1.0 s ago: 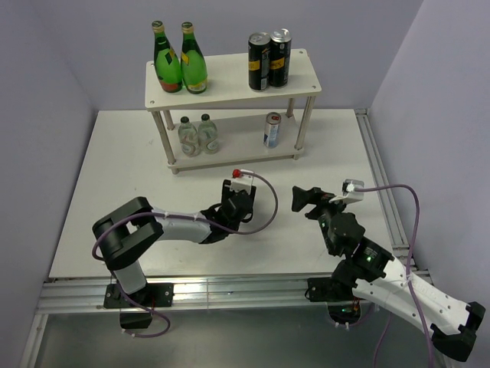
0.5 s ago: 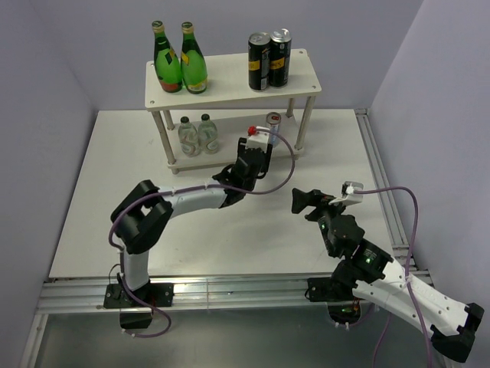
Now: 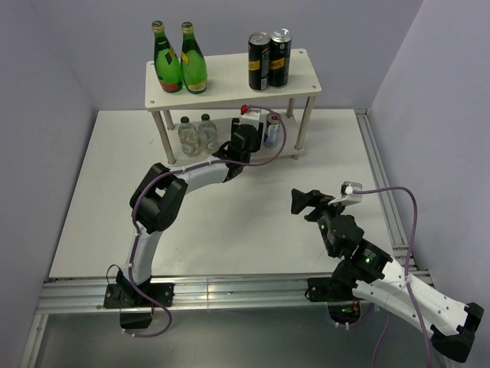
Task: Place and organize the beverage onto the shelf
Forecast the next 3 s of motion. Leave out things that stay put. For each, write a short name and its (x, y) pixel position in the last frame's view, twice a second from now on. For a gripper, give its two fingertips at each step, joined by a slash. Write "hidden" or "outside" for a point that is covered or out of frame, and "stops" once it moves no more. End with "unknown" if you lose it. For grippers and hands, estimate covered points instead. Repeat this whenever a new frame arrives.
robot's left gripper: (243, 132)/(256, 134) (247, 133)/(261, 135) (248, 134)/(271, 139) (239, 152)/(265, 157) (208, 170)/(239, 178) (151, 163)/(183, 166) (148, 165)/(180, 167)
robot's right gripper: (294, 190)/(317, 193) (293, 190)/(317, 194) (293, 191)/(316, 195) (291, 193)/(315, 196) (291, 164)/(318, 165) (339, 166)/(366, 167) (335, 169)/(362, 169)

